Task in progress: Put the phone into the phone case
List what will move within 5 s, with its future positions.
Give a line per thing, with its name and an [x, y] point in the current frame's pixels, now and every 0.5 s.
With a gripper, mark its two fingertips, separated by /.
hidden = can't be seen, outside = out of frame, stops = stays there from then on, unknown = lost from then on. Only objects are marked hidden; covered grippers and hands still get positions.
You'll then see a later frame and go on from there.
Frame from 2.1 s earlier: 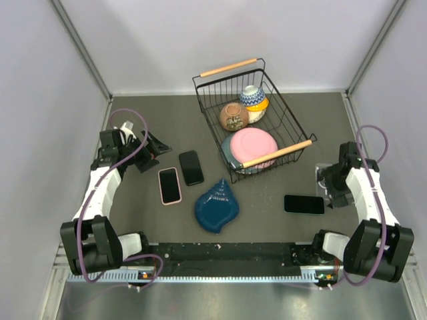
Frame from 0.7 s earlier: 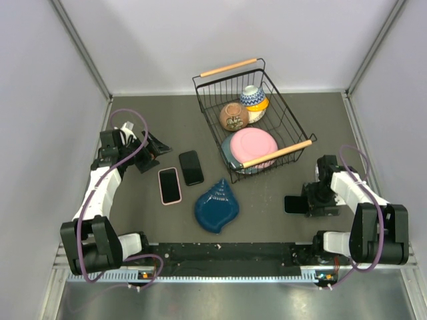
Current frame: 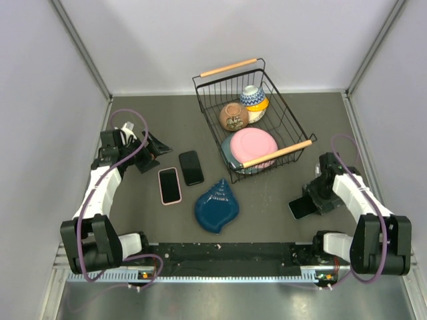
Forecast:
black phone with pale blue edge: [308, 205] [327, 172] [333, 167] [331, 168] [329, 174] [327, 179] [327, 181] [329, 182] [332, 182] [334, 183] [327, 183]
robot's right gripper: [306, 197]/[315, 212] [322, 166]/[338, 175] [326, 164]/[343, 165] [322, 166]/[337, 167] [322, 172]/[338, 172] [318, 179]/[335, 179] [319, 181]/[342, 182] [321, 179]/[344, 181] [322, 178]/[345, 181] [326, 178]/[343, 181] [321, 179]/[336, 180]

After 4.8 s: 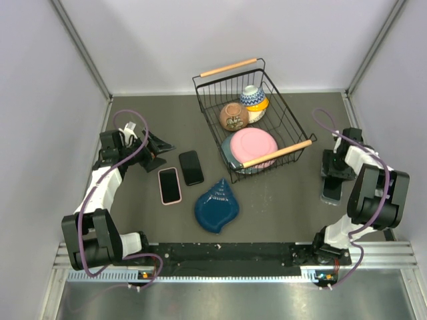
black phone with pale blue edge: [334, 183] [311, 182] [302, 192] [300, 195] [299, 197] [299, 197] [289, 202] [283, 206] [279, 209] stops
clear phone case: [333, 187] [310, 185] [301, 194] [299, 196] [299, 198] [299, 198] [289, 203] [283, 207] [279, 209] stops
black wire basket with wooden handles: [252, 121] [252, 121] [248, 121] [248, 121] [248, 121] [248, 121] [240, 121] [233, 119] [229, 119] stops
pink plate: [254, 147] [254, 147] [251, 148] [251, 148] [251, 148] [251, 148] [241, 147] [231, 146] [224, 145] stops
grey-blue plate: [244, 153] [244, 153] [241, 153] [241, 153] [241, 153] [241, 153] [231, 152] [222, 150] [216, 149] stops
brown ceramic bowl: [234, 117] [234, 117] [232, 117] [232, 117] [232, 117] [232, 117] [228, 115] [224, 113] stops
cream patterned bowl: [253, 112] [253, 112] [252, 113] [252, 113] [252, 113] [252, 113] [249, 113] [246, 113] stops
all-black phone: [191, 168] [191, 168] [191, 168] [191, 168] [191, 168] [191, 168] [191, 168] [186, 167] [183, 167] stops
robot's left gripper: [166, 160]/[174, 147] [168, 161]/[177, 149] [169, 164]/[178, 151] [168, 162]/[180, 154] [165, 161]/[178, 154] [163, 159]/[179, 154] [165, 162]/[181, 161] [166, 169]/[182, 172] [181, 178]/[195, 181] [222, 199]/[234, 203] [235, 199]/[245, 201]
robot's right gripper: [325, 178]/[340, 180] [301, 178]/[316, 178] [293, 185]/[308, 189] [289, 190]/[307, 195] [291, 191]/[313, 196] [288, 192]/[310, 197] [280, 198]/[297, 201] [268, 207]/[290, 206] [268, 197]/[292, 198] [279, 204]/[298, 211] [272, 206]/[287, 211]

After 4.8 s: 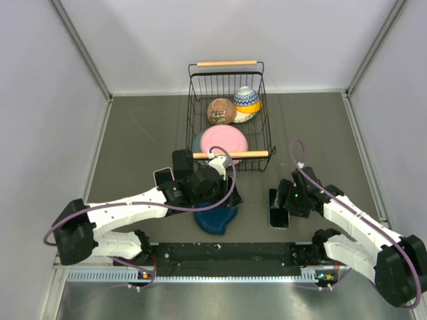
black phone with pale blue edge: [279, 209] [275, 208] [272, 207] [271, 207] [271, 207] [269, 206] [267, 204] [264, 203] stops
clear phone case: [279, 209] [275, 209] [272, 209] [271, 209] [271, 208] [269, 206] [268, 205] [265, 204] stops
robot's left gripper: [232, 199]/[242, 201] [241, 200]/[249, 202] [251, 207]/[257, 208] [259, 207]/[263, 208] [261, 210]/[262, 210] [260, 211]/[260, 211] [259, 211]/[259, 211] [254, 210]/[257, 211] [236, 193]/[248, 197] [237, 192]/[245, 196] [242, 184]/[247, 187]
robot's right gripper: [273, 206]/[290, 212] [269, 210]/[280, 213] [272, 204]/[285, 210] [273, 205]/[287, 212] [269, 203]/[282, 210] [267, 201]/[278, 206] [263, 203]/[272, 207] [269, 209]/[270, 209] stops

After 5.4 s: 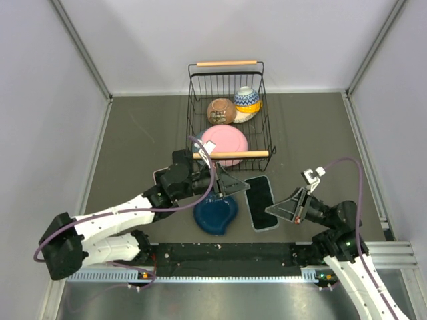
black phone with pale blue edge: [261, 203] [264, 199] [265, 198] [264, 202] [261, 210] [261, 213] [260, 214] [258, 214] [256, 216] [255, 220] [254, 216]
clear phone case: [261, 203] [264, 199] [265, 198] [264, 202] [261, 210] [261, 213] [260, 214] [258, 214] [256, 216] [255, 220] [254, 216]
robot's left gripper: [249, 186]/[249, 186] [251, 190]/[255, 192] [258, 197]/[260, 198] [259, 202]/[259, 202] [256, 210]/[256, 210] [255, 212]/[255, 212] [254, 212]/[255, 213] [256, 212]/[256, 212] [252, 196]/[253, 198] [254, 198]/[254, 198] [251, 195]/[251, 195]
robot's right gripper: [265, 208]/[265, 208] [268, 205]/[268, 205] [268, 201]/[268, 201] [270, 197]/[270, 196] [267, 186]/[269, 186] [265, 188]/[267, 188] [264, 191]/[264, 191] [263, 191]/[263, 191] [262, 196]/[262, 196] [260, 198]/[260, 198] [261, 200]/[262, 198]

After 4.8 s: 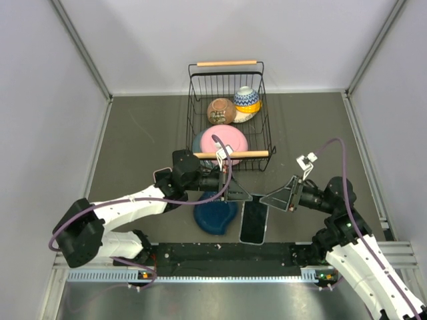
black phone with pale blue edge: [254, 219] [254, 211] [253, 207] [253, 199] [254, 197] [243, 188] [175, 146] [148, 160] [140, 173] [144, 182] [142, 186]
clear phone case: [254, 219] [254, 211] [253, 207] [253, 199] [254, 197] [243, 188] [175, 146] [148, 160] [140, 173] [144, 182] [142, 186]
robot's left gripper: [252, 197]/[252, 197] [249, 190]/[249, 190] [247, 187]/[250, 188] [246, 191]/[247, 192] [249, 197]/[250, 197] [239, 190]/[239, 190] [170, 146]/[170, 146] [134, 163]/[135, 163] [140, 173]/[140, 173] [140, 183]/[143, 181] [129, 187]/[136, 182]
robot's right gripper: [260, 199]/[262, 197] [259, 205]/[260, 205] [259, 201]/[259, 201] [260, 195]/[260, 195] [261, 193]/[261, 193] [267, 192]/[268, 188] [268, 198]/[272, 191] [269, 208]/[272, 198] [272, 215]/[274, 201] stops

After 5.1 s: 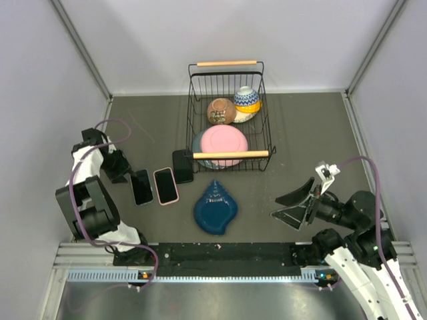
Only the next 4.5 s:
pink plate: [224, 145] [224, 145] [224, 145] [227, 145] [232, 147] stops
grey-blue plate: [216, 149] [216, 149] [216, 149] [218, 149] [223, 151] stops
robot's left gripper: [128, 181]/[136, 175] [170, 159]/[170, 159] [175, 155]/[175, 155] [187, 158]/[187, 158] [195, 161]/[195, 161] [179, 154]/[179, 154] [136, 173]/[136, 173] [135, 178]/[135, 178] [148, 151]/[150, 150] [173, 169]/[186, 172]
robot's right gripper: [271, 211]/[276, 199] [268, 205]/[276, 196] [268, 200]/[278, 194] [269, 200]/[279, 194] [269, 200]/[279, 194] [269, 201]/[279, 195] [270, 201]/[280, 194] [271, 201]/[282, 194] [283, 183]/[301, 184] [302, 175]/[323, 179]

